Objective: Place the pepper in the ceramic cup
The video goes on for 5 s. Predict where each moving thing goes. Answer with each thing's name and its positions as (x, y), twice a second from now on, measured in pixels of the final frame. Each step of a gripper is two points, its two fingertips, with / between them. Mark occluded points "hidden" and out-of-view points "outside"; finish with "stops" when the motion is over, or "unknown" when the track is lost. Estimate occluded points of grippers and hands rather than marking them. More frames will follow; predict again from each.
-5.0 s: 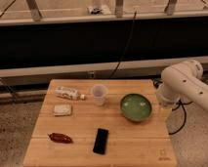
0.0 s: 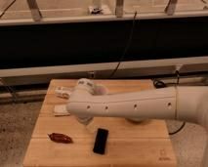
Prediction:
robot's right gripper: (92, 132)/(75, 114) (87, 136)/(70, 117) (83, 138)/(66, 120) (77, 141)/(62, 123) (73, 145)/(59, 126) (72, 148)/(59, 128) (71, 149)/(58, 130) (71, 150)/(58, 131) (72, 150)/(59, 131) stops

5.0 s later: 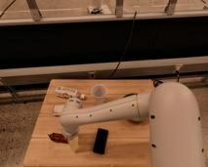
robot's right gripper: (73, 150)/(60, 132) (74, 150)/(61, 132) (75, 150)/(62, 131) (76, 149)/(62, 131) (76, 149)/(63, 131) (76, 148)/(63, 131) (77, 148)/(63, 131) (77, 148)/(63, 131) stops

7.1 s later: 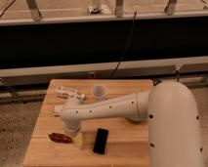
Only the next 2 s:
dark red pepper: (61, 138) (61, 138) (58, 142) (55, 146) (53, 149)
robot's right gripper: (78, 147)/(63, 131) (75, 147)/(59, 132) (69, 147)/(59, 137) (62, 143)/(61, 142) (62, 139)/(61, 138)

